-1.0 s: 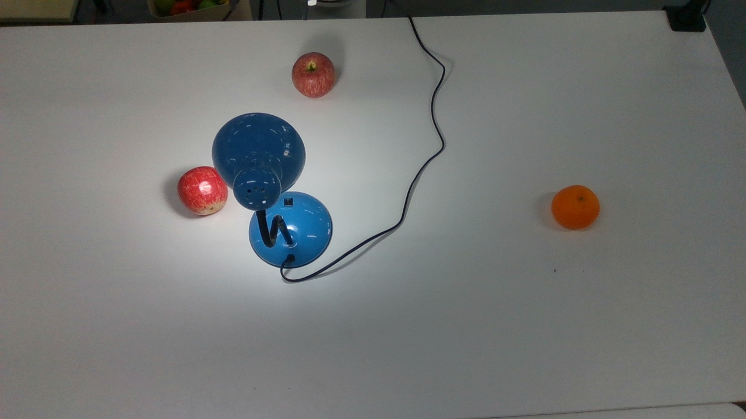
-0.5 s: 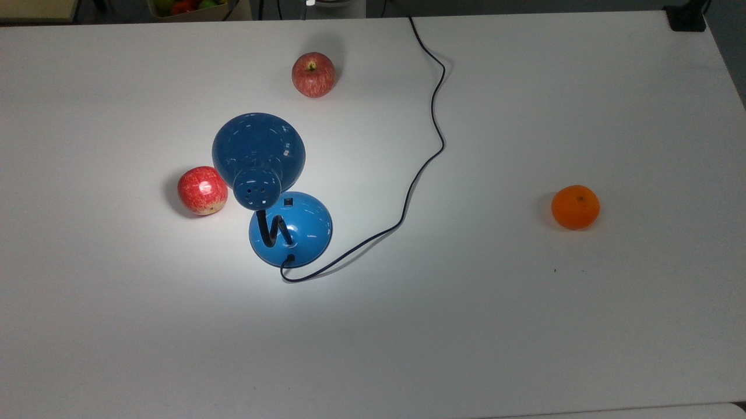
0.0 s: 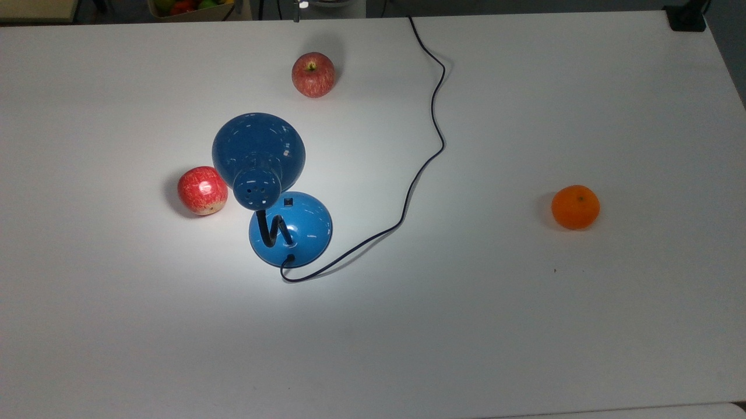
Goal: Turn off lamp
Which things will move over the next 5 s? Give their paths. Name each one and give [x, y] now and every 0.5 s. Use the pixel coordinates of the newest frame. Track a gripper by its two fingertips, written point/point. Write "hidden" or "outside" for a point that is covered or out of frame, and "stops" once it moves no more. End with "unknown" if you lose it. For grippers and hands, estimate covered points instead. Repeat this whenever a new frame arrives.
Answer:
robot gripper: outside [266, 22]/[272, 22] [274, 41]/[280, 41] [286, 90]/[291, 91] [290, 125]/[296, 125] [286, 169]/[292, 169] [286, 195]/[291, 195] [287, 203]/[291, 203] [285, 205]/[289, 205] [279, 201]/[285, 202] [276, 185]/[282, 186]

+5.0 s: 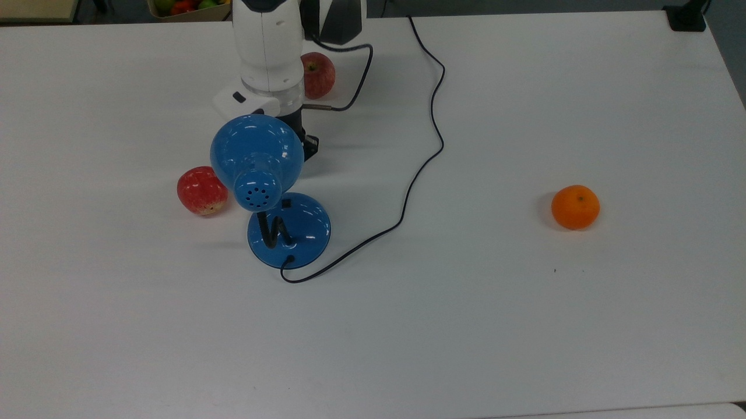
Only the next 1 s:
robot gripper: [276, 185]/[282, 186] [282, 111]/[288, 112] [282, 43]/[290, 43]

